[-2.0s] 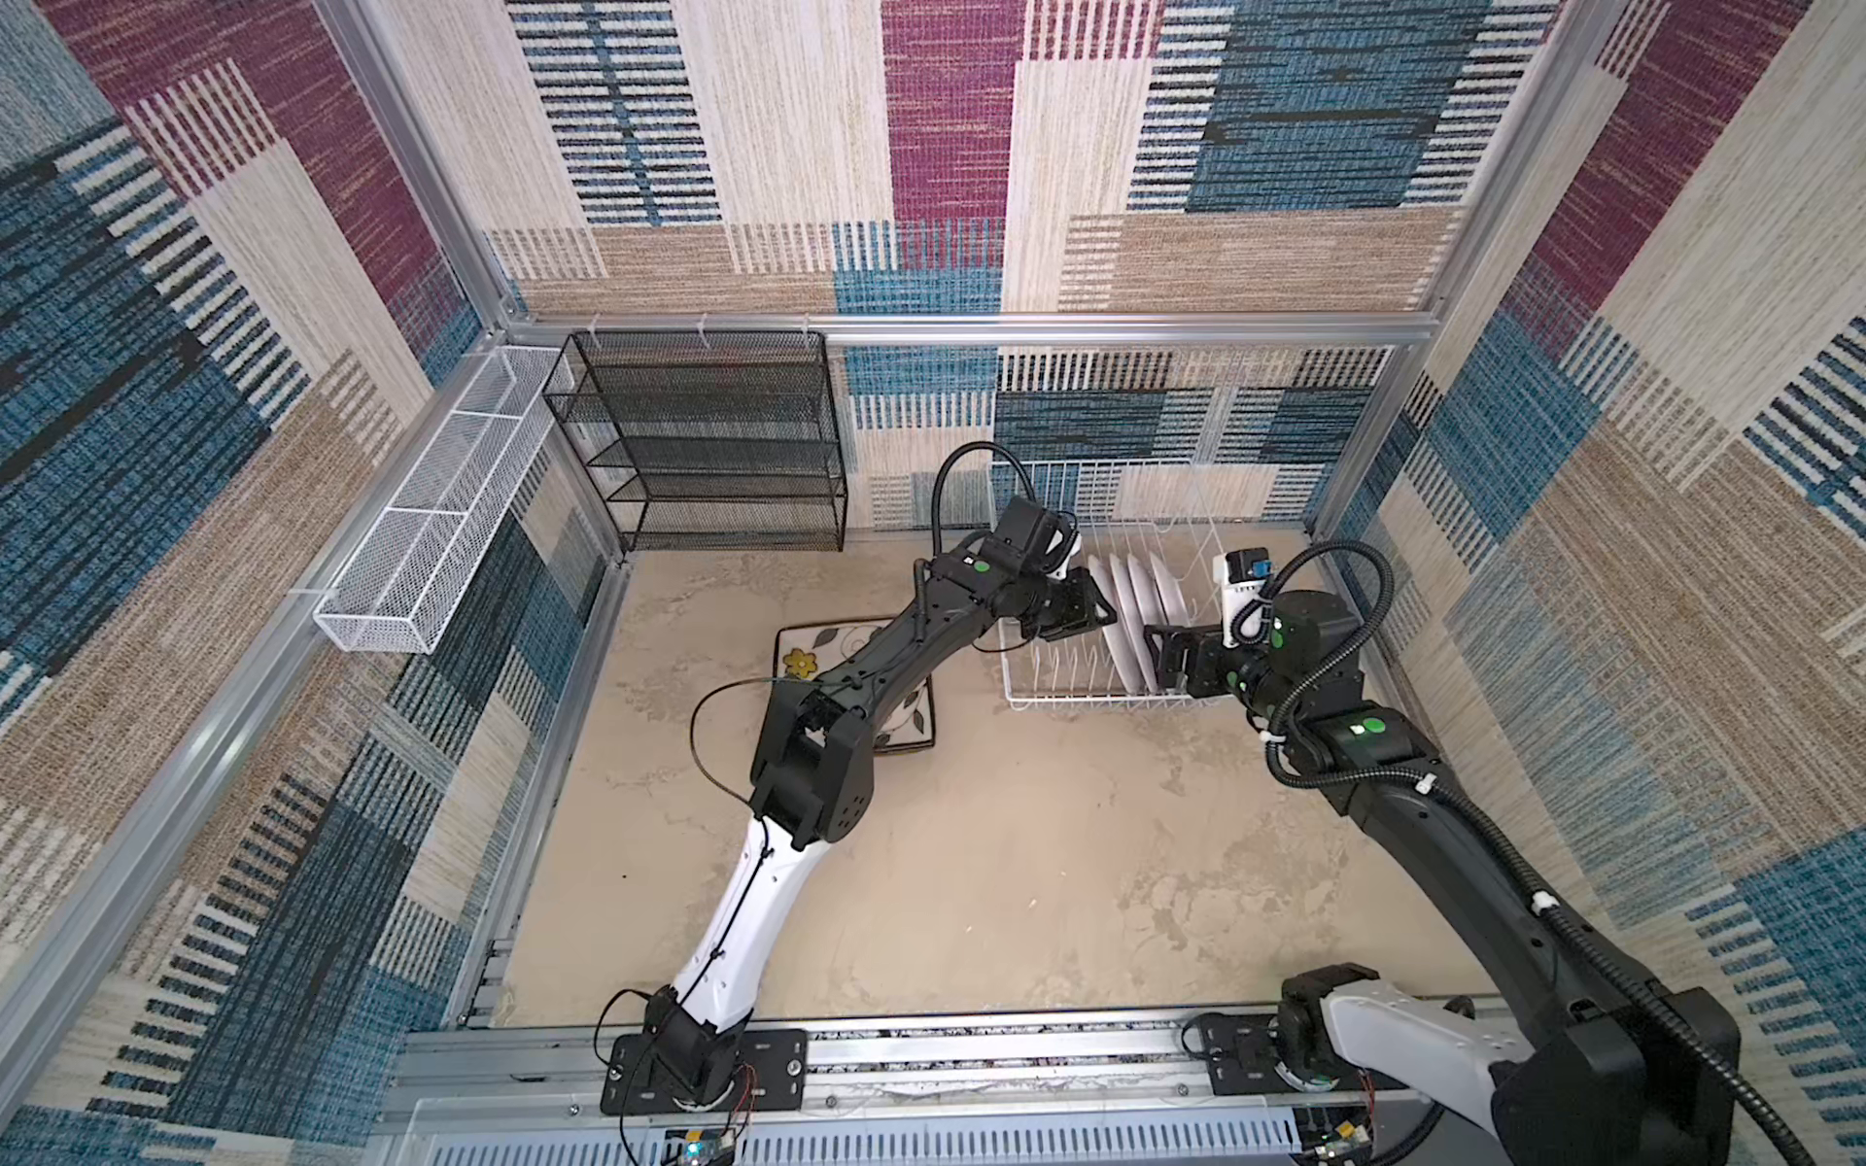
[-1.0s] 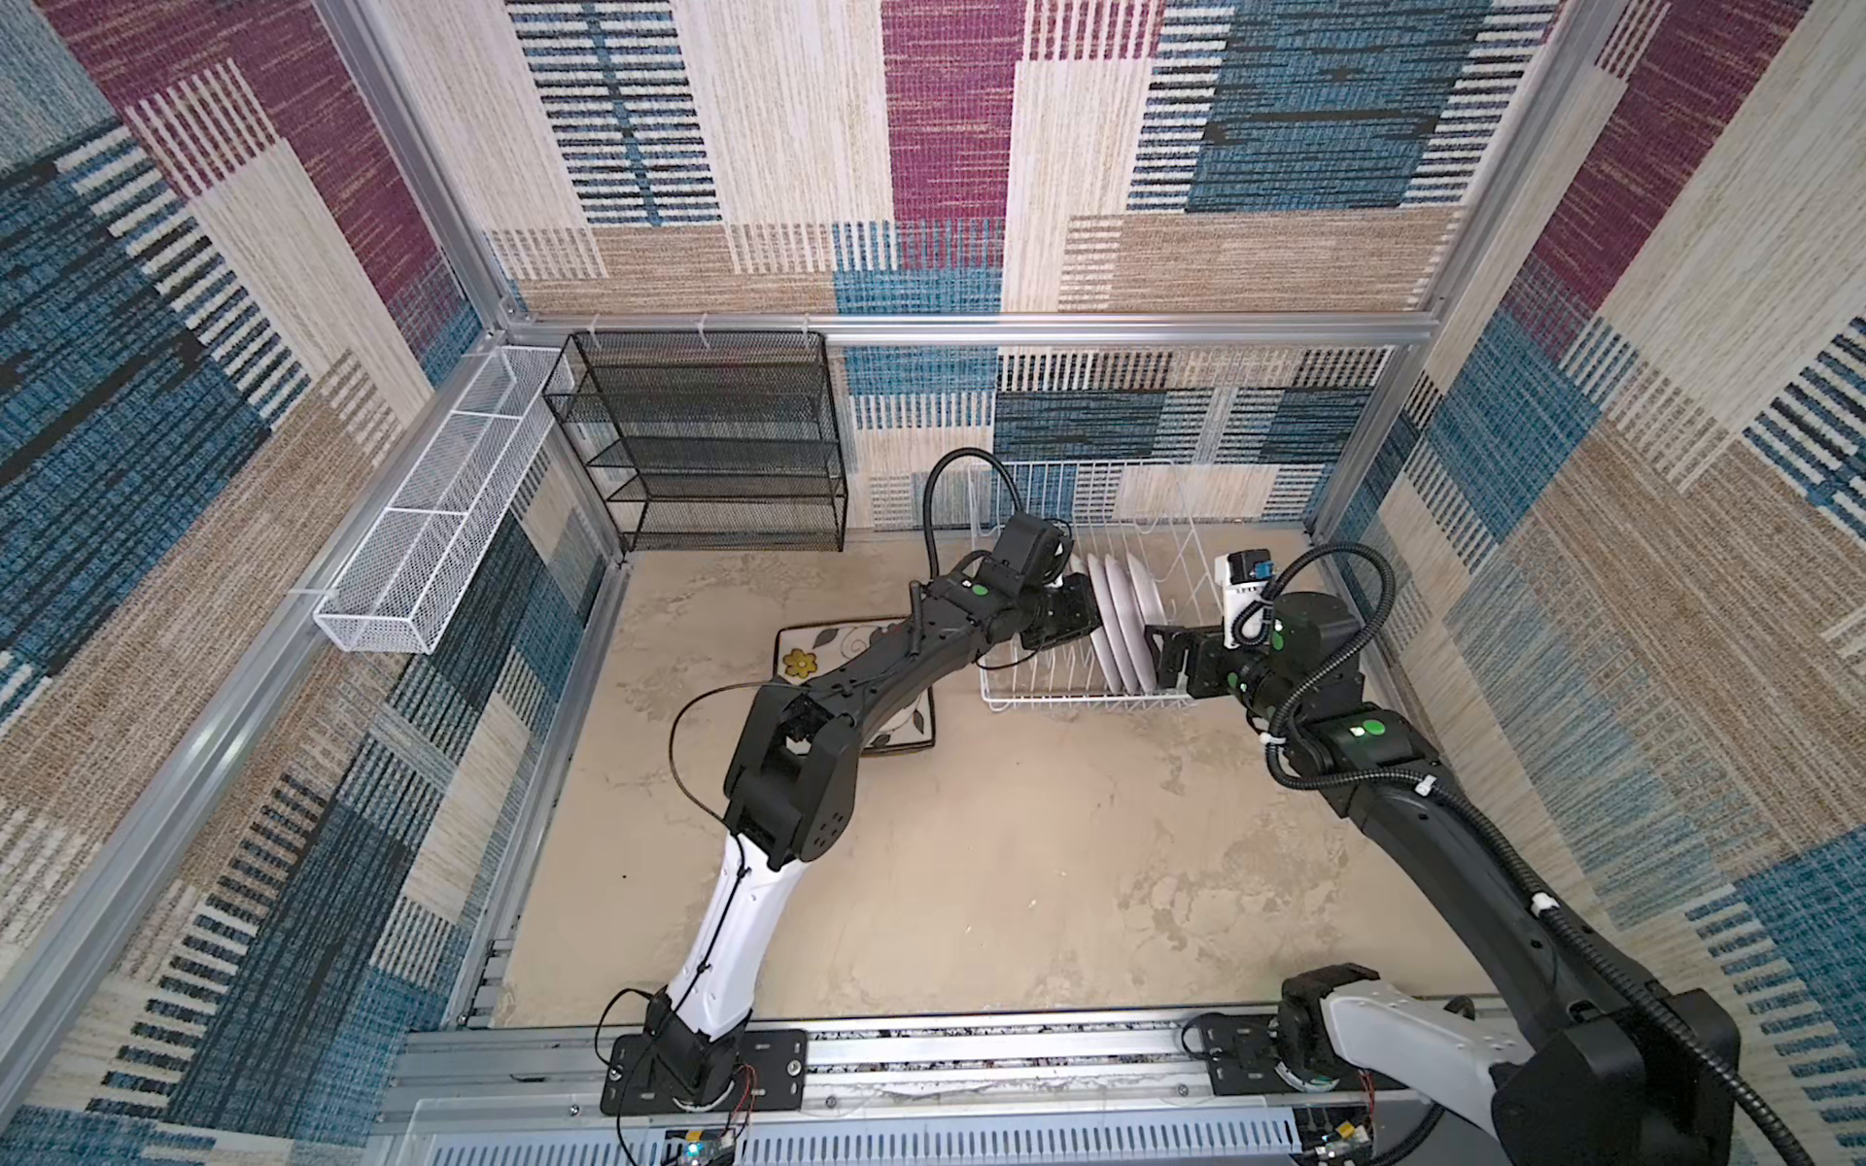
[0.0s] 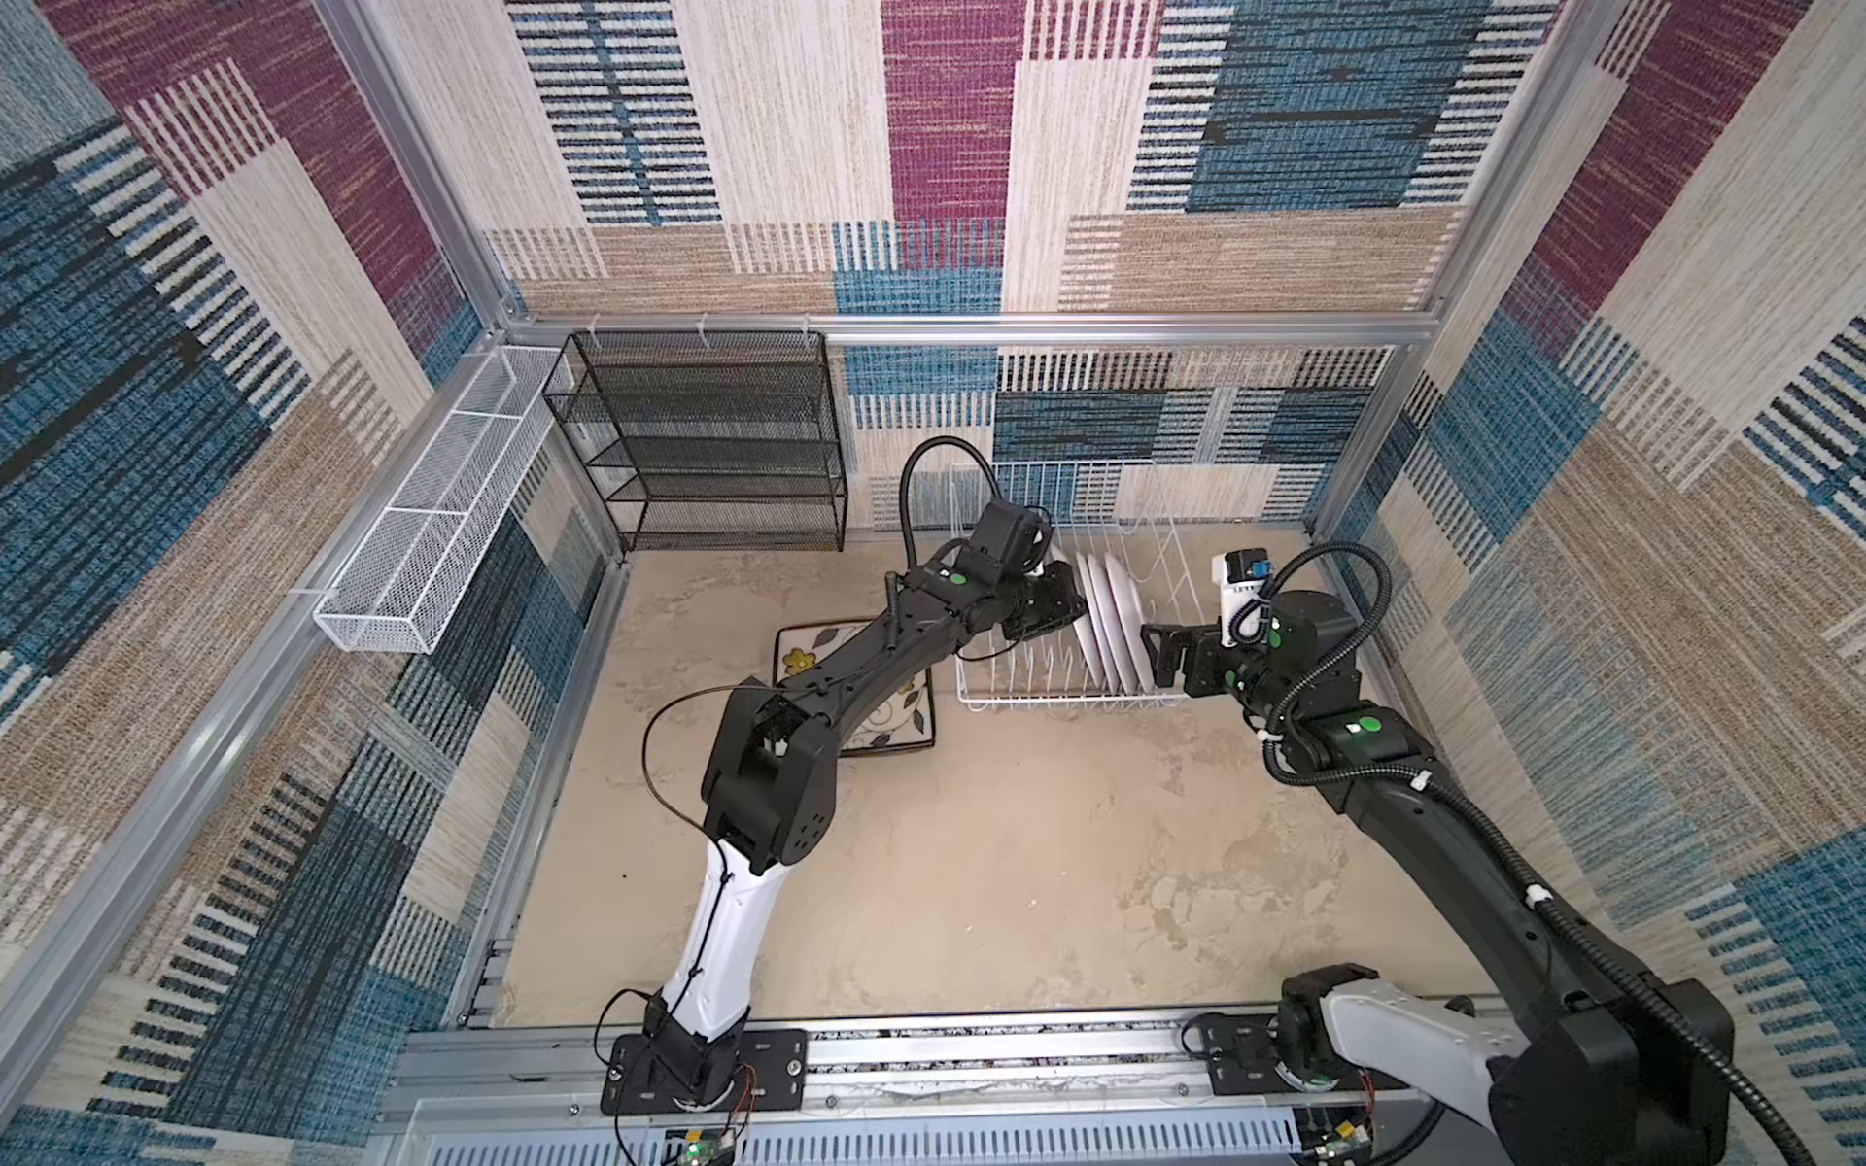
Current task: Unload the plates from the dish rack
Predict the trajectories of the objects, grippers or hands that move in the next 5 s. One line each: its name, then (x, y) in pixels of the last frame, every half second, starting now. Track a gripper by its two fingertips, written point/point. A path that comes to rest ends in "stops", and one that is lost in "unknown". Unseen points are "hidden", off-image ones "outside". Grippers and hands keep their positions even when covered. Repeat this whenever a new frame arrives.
white plate with red characters: (1070, 615) (1066, 598) (1049, 582) (1017, 541) (982, 521) (971, 554) (992, 557) (993, 555) (994, 545) (1009, 524) (1030, 515)
robot's left gripper: (1081, 607)/(1085, 606) (1075, 586)/(1078, 584) (1056, 576)/(1059, 575) (1029, 540)/(1032, 540) (967, 567)/(971, 570) (957, 620)/(959, 624) (978, 614)/(979, 617) (977, 616)/(977, 620) (977, 614)/(978, 625) (945, 585)/(979, 646) (839, 538)/(903, 553)
robot's right gripper: (1145, 630)/(1217, 624) (1143, 628)/(1216, 622) (1139, 617)/(1210, 612) (1126, 594)/(1192, 588) (1090, 525)/(1138, 531) (1063, 504)/(1092, 517) (1035, 529)/(1058, 542) (1038, 547)/(1046, 552) (1043, 551)/(1045, 553) (1067, 520)/(1070, 522) (1085, 521)/(1087, 522)

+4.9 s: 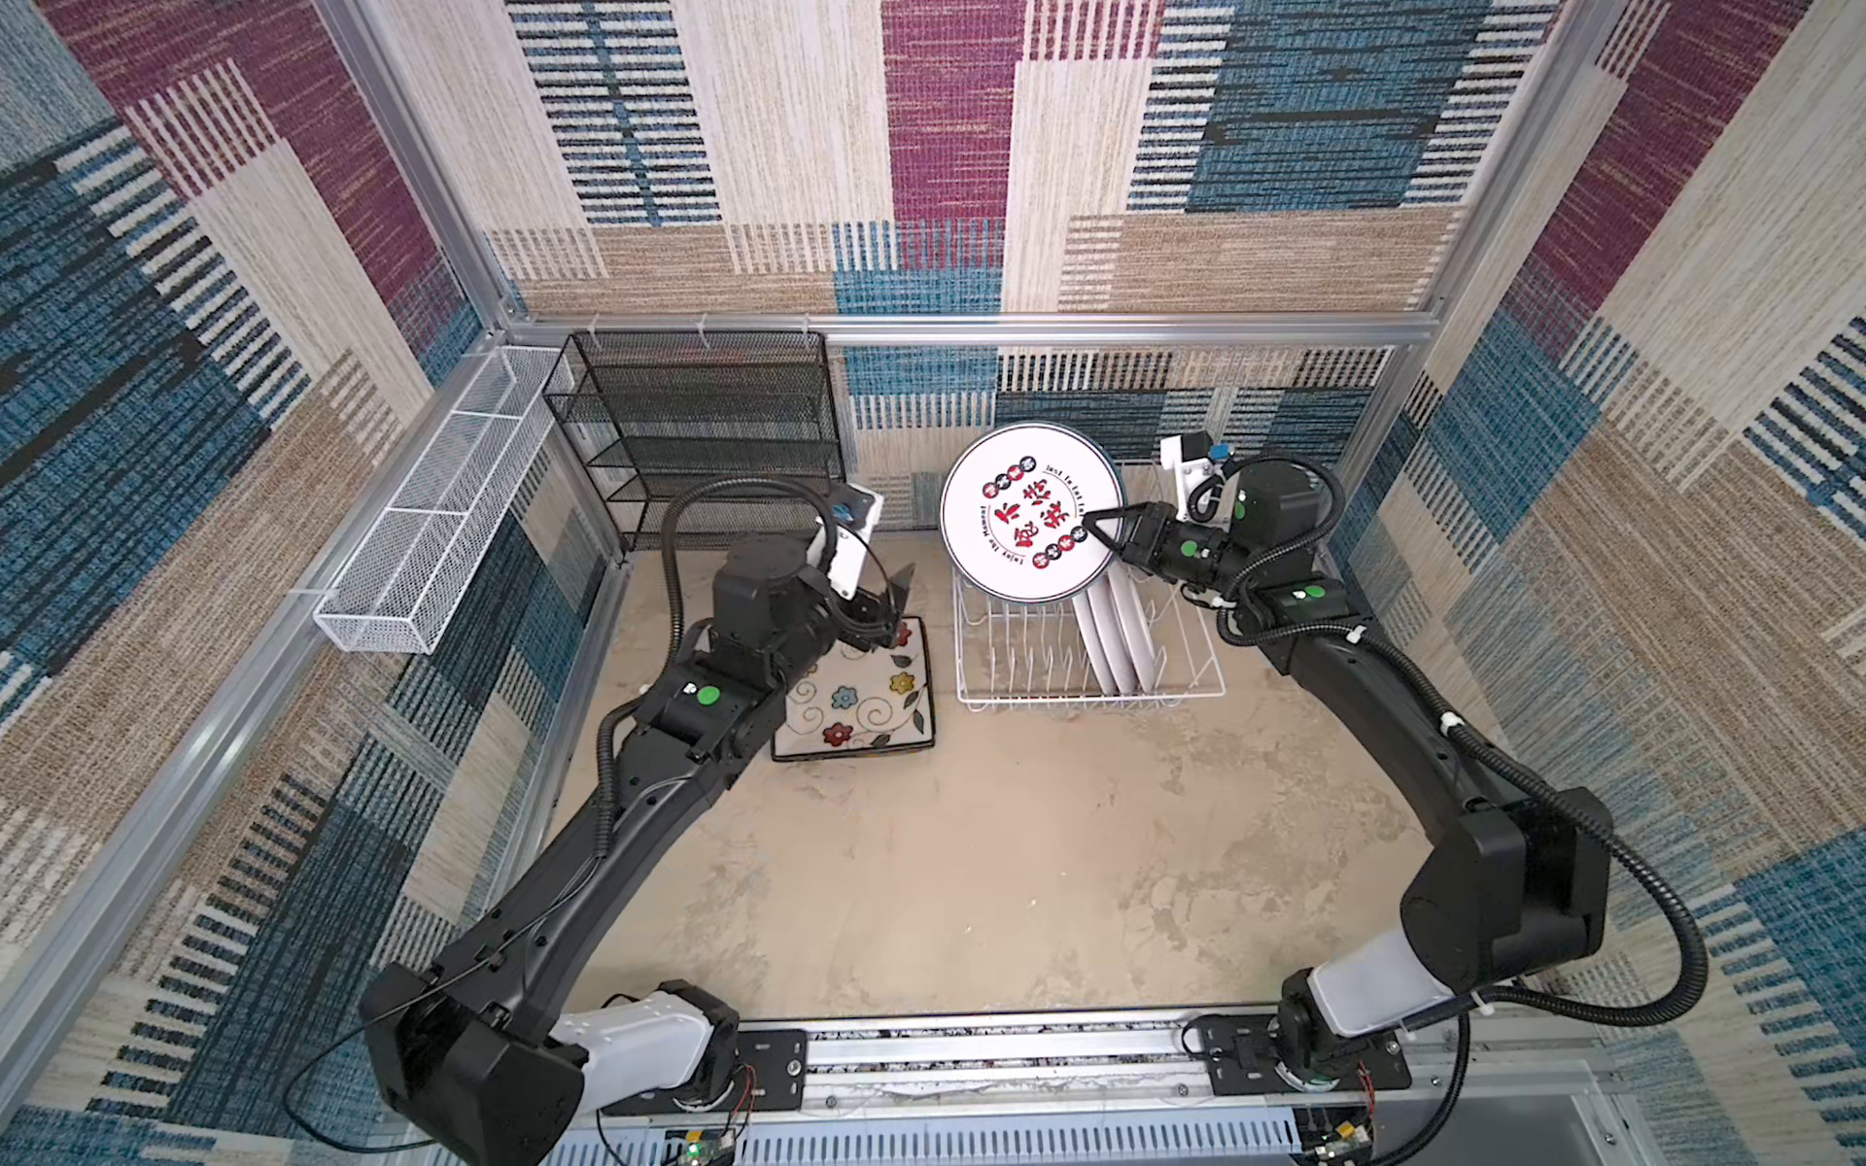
white plate with red characters: (1032, 513) (1023, 519) (1014, 532) (1004, 546) (1000, 554) (997, 560) (980, 618) (974, 730) (978, 830) (984, 854) (988, 861)
robot's left gripper: (844, 537)/(913, 569) (889, 571)/(927, 559) (915, 573)/(941, 557) (933, 560)/(946, 551) (944, 557)/(946, 556) (937, 562)/(938, 561) (919, 607)/(921, 605) (908, 723)/(911, 721) (915, 818)/(918, 817) (931, 833)/(934, 832) (935, 848)/(938, 847)
robot's right gripper: (1086, 518)/(1088, 520) (1077, 525)/(1080, 526) (1060, 534)/(1062, 535) (1054, 549)/(1056, 551) (1052, 553)/(1054, 555) (1057, 528)/(1092, 538) (1089, 578)/(1140, 548) (1080, 657)/(1127, 591) (1070, 712)/(1106, 638) (1067, 778)/(1087, 698) (1062, 796)/(1078, 717)

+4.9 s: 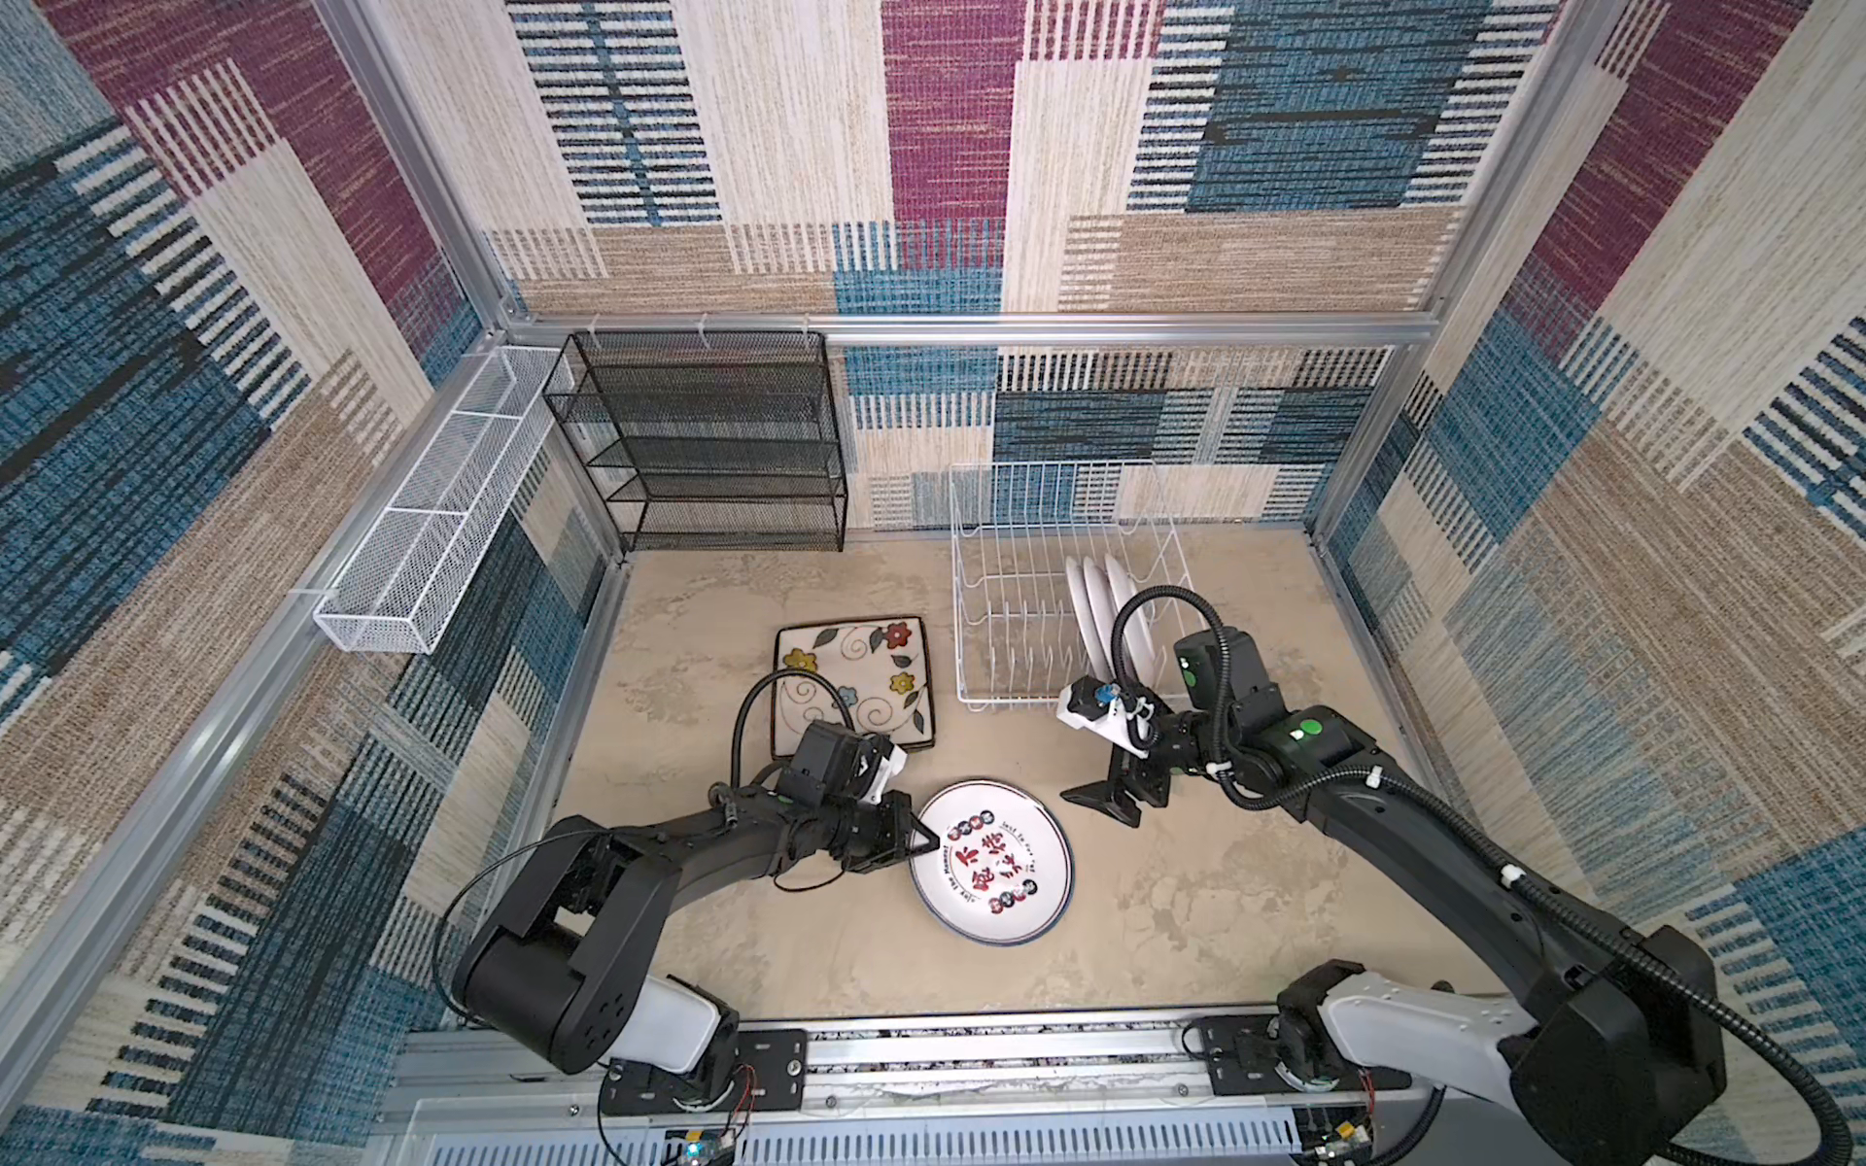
robot's left gripper: (934, 847)/(937, 846) (924, 858)/(944, 849) (907, 846)/(943, 832) (899, 735)/(943, 731) (955, 642)/(998, 642) (1038, 616)/(1077, 616) (1071, 607)/(1089, 606) (1076, 610)/(1091, 608) (1092, 614)/(1095, 613) (1089, 601)/(1092, 600) (1087, 589)/(1090, 588)
robot's right gripper: (1064, 795)/(1079, 715) (1062, 791)/(1079, 713) (1062, 777)/(1083, 699) (1075, 714)/(1120, 643) (1100, 678)/(1158, 620) (1125, 671)/(1188, 626) (1135, 662)/(1201, 622) stops

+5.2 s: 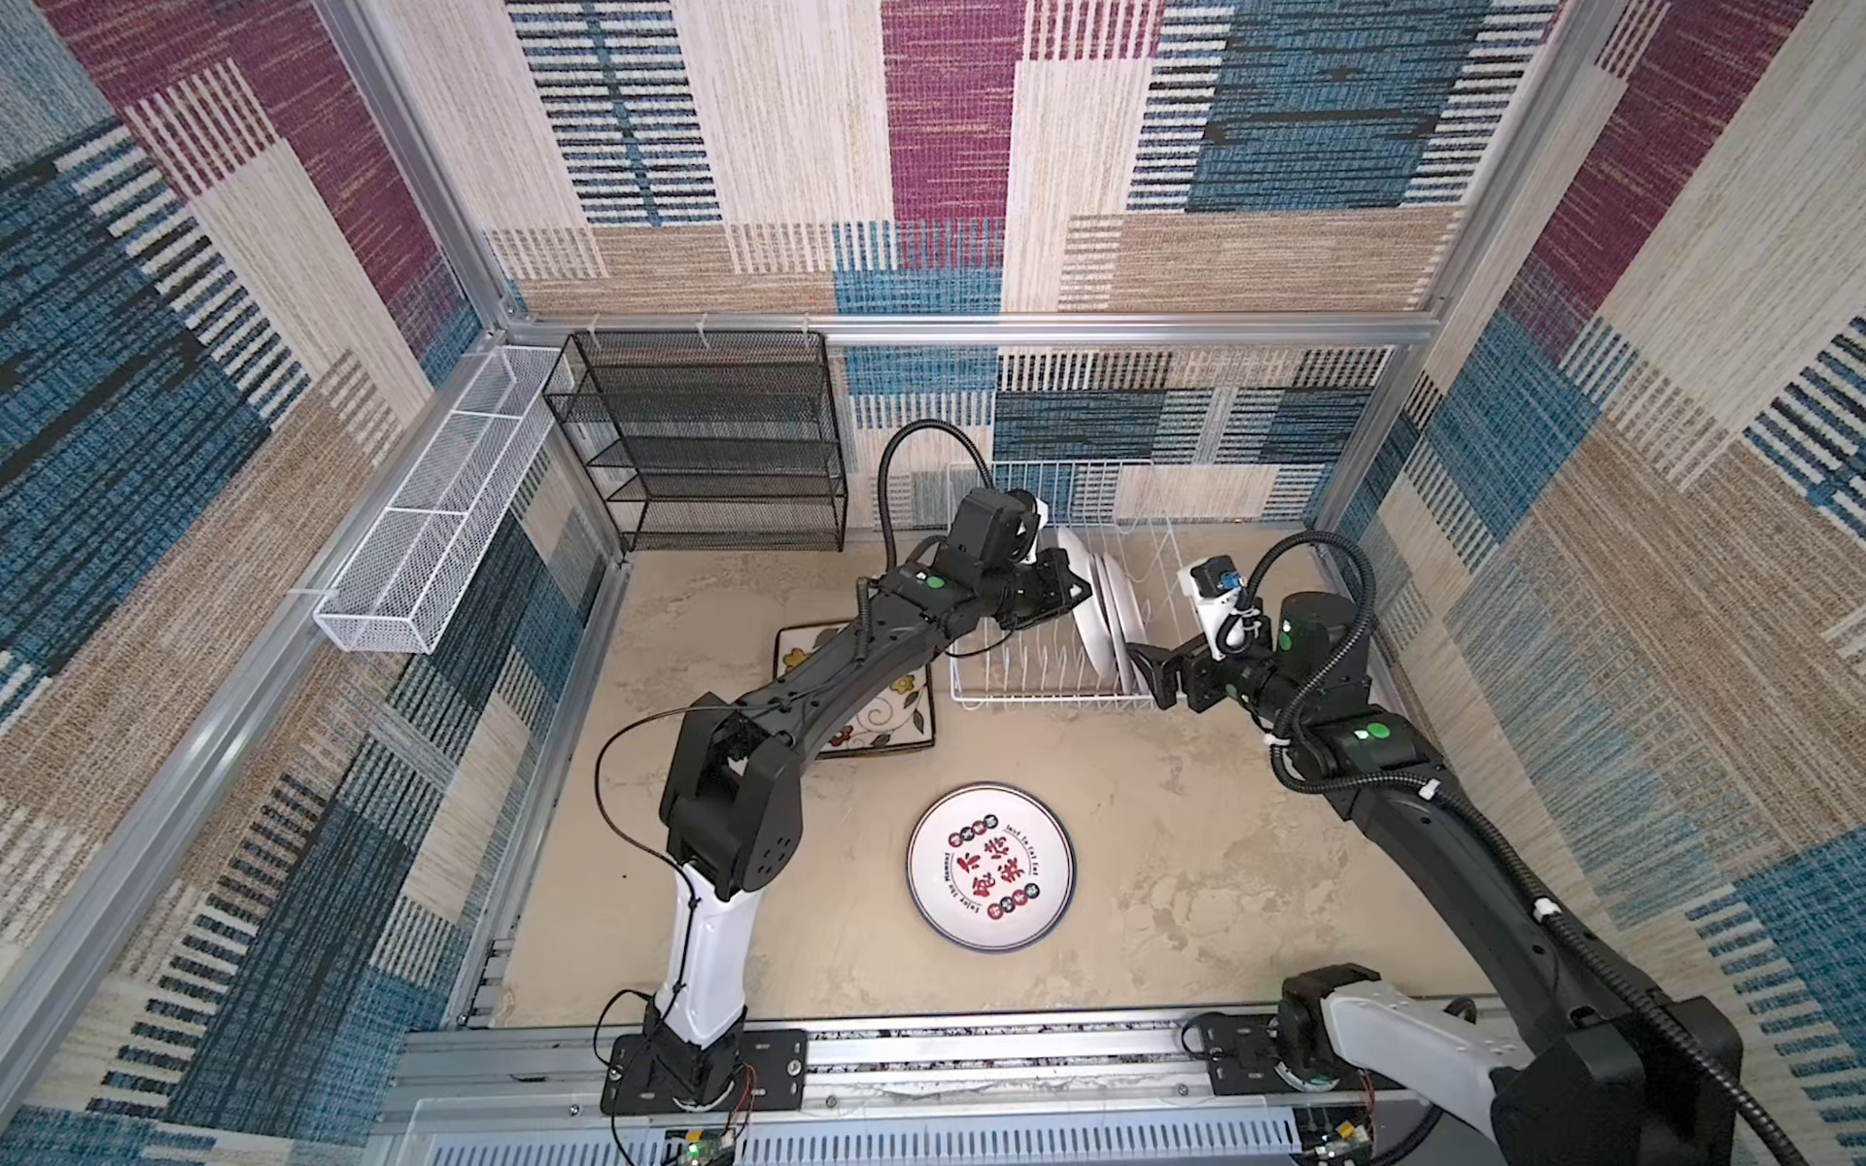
white plate with orange sunburst: (1082, 598) (1061, 598) (1054, 600) (1039, 591) (1000, 556) (976, 551) (972, 563) (984, 568) (987, 560) (999, 551) (1013, 536)
robot's left gripper: (1084, 590)/(1087, 589) (1065, 588)/(1069, 587) (1054, 593)/(1057, 592) (1040, 584)/(1043, 583) (1010, 559)/(1014, 559) (967, 578)/(970, 580) (969, 631)/(971, 634) (988, 625)/(989, 629) (987, 622)/(988, 626) (973, 597)/(987, 638) (901, 581)/(955, 626)
robot's right gripper: (1130, 646)/(1197, 609) (1126, 634)/(1191, 598) (1121, 633)/(1185, 597) (1117, 626)/(1179, 593) (1107, 577)/(1165, 558) (1076, 521)/(1117, 519) (1046, 508)/(1076, 515) (1015, 537)/(1042, 546) (1025, 547)/(1032, 550) (1029, 542)/(1033, 544) (1061, 517)/(1064, 519)

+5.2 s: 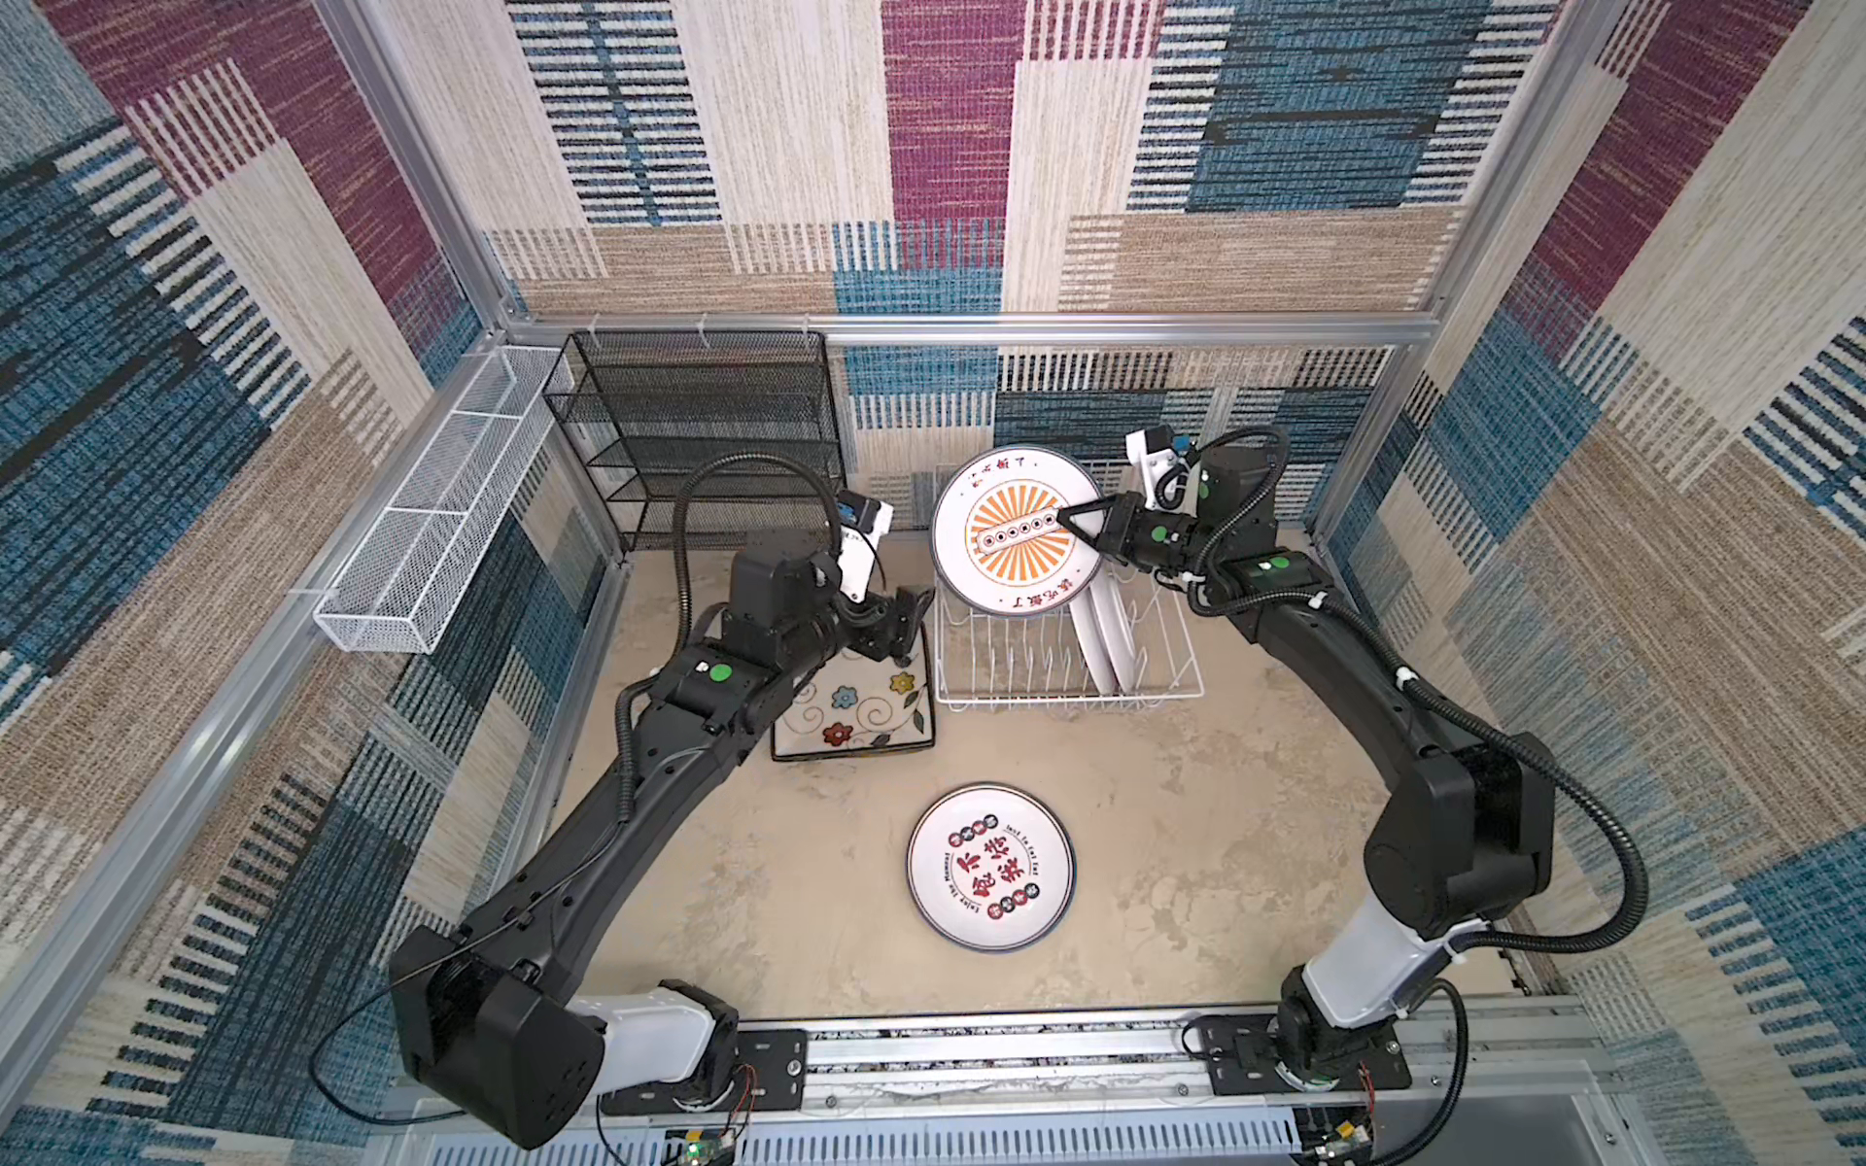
white plate with orange sunburst: (1018, 531) (1008, 540) (999, 550) (991, 560) (990, 561) (988, 559) (988, 557) (977, 575) (958, 648) (946, 754) (954, 830)
robot's left gripper: (874, 569)/(932, 592) (895, 590)/(931, 574) (934, 580)/(947, 566) (945, 569)/(946, 566) (942, 573)/(944, 571) (941, 573)/(942, 570) (938, 568)/(939, 566) (924, 580)/(925, 578) (906, 649)/(908, 647) (890, 758)/(893, 756) (903, 839)/(906, 837)
robot's right gripper: (1061, 515)/(1064, 517) (1052, 520)/(1055, 522) (1038, 532)/(1040, 534) (1029, 540)/(1031, 543) (1024, 542)/(1029, 547) (1023, 537)/(1034, 547) (1028, 527)/(1049, 542) (1062, 529)/(1110, 522) (1078, 612)/(1127, 556) (1078, 676)/(1119, 601) (1070, 697)/(1107, 619)

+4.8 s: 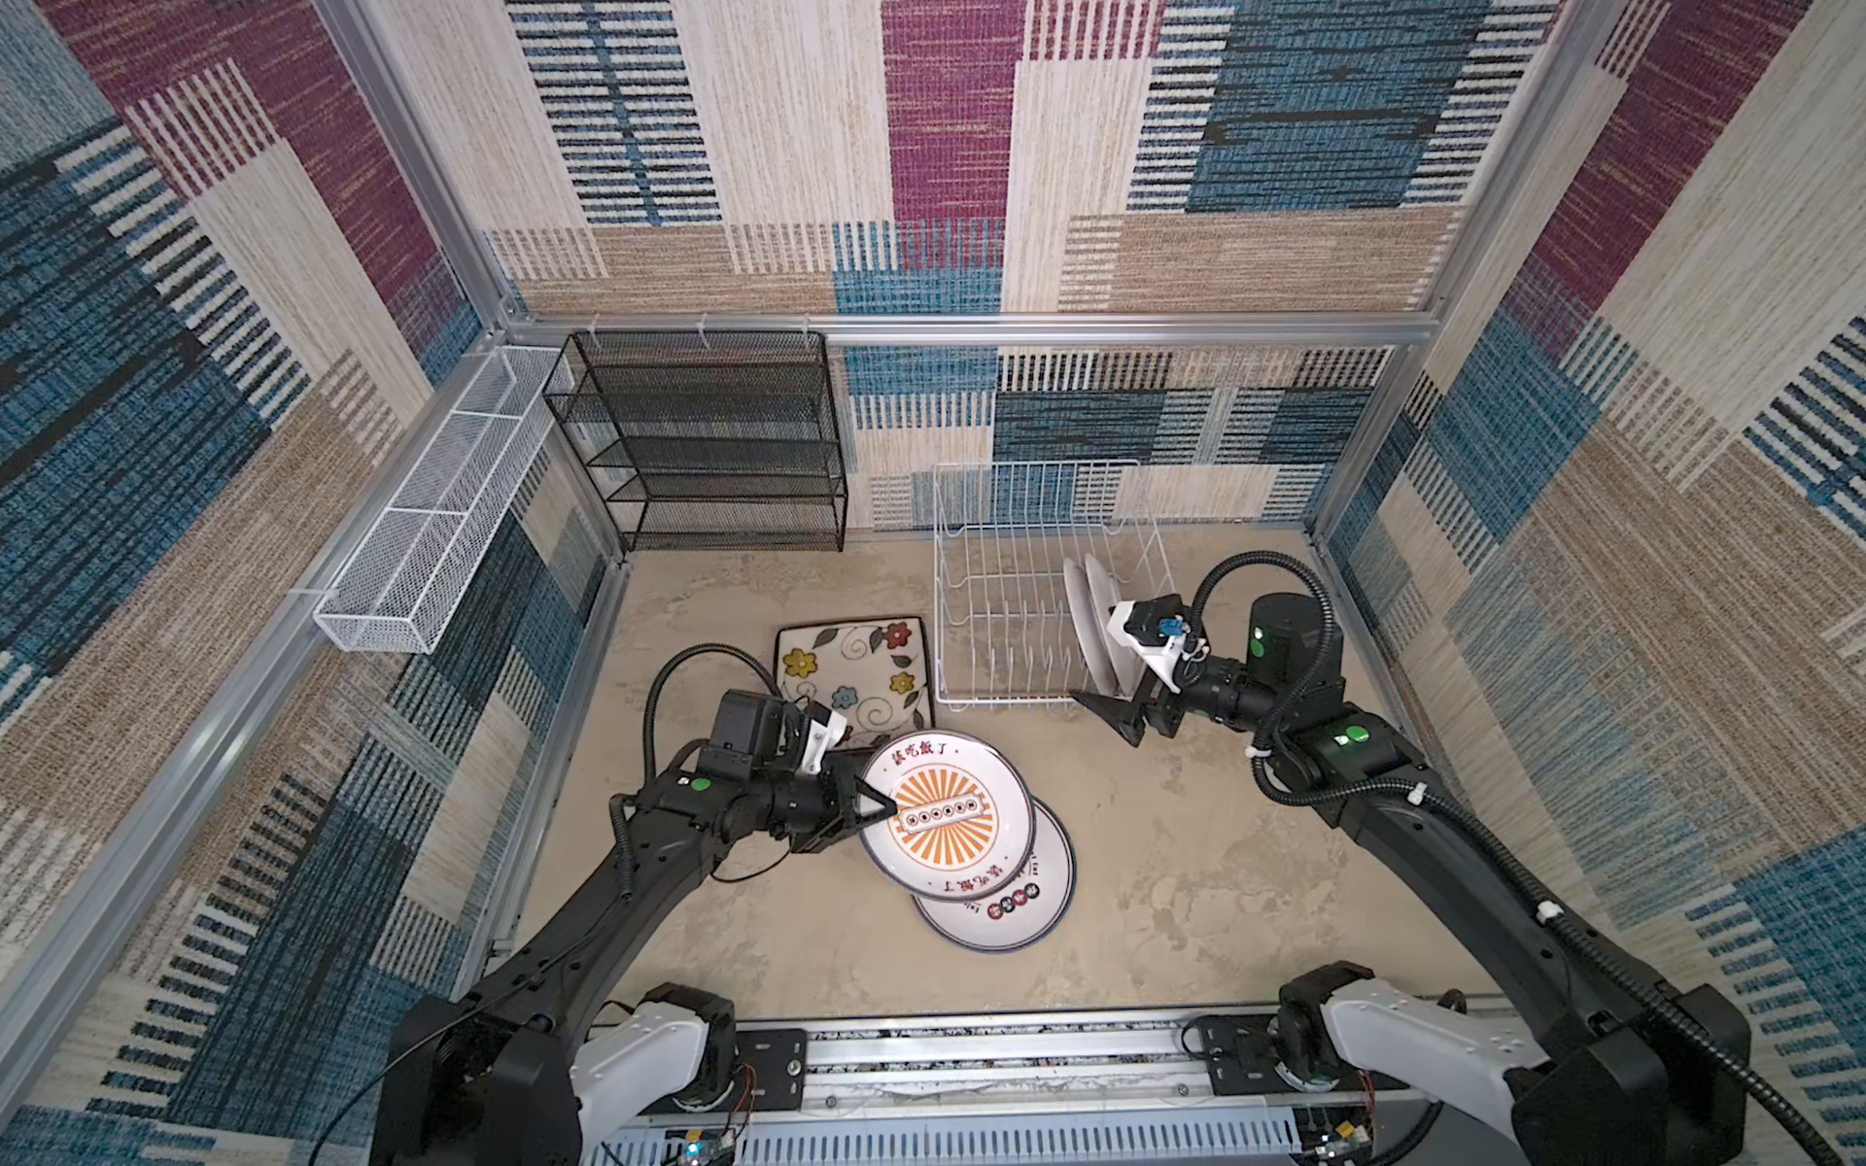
white plate with orange sunburst: (945, 813) (968, 854) (974, 858) stops
robot's left gripper: (892, 812)/(895, 809) (915, 847)/(919, 845) (925, 851)/(928, 849) (913, 851)/(937, 837) (905, 848)/(937, 833) (908, 843)/(947, 827) (901, 838)/(943, 825) (907, 745)/(951, 738) (978, 616)/(1020, 614) (1045, 606)/(1073, 604) (1063, 617)/(1082, 614)
robot's right gripper: (1072, 691)/(1110, 614) (1069, 703)/(1106, 626) (1070, 706)/(1107, 630) (1069, 709)/(1106, 632) (1070, 704)/(1109, 628) (1071, 702)/(1111, 628) (1071, 697)/(1113, 625) (1097, 654)/(1159, 598) (1140, 629)/(1215, 595) stops

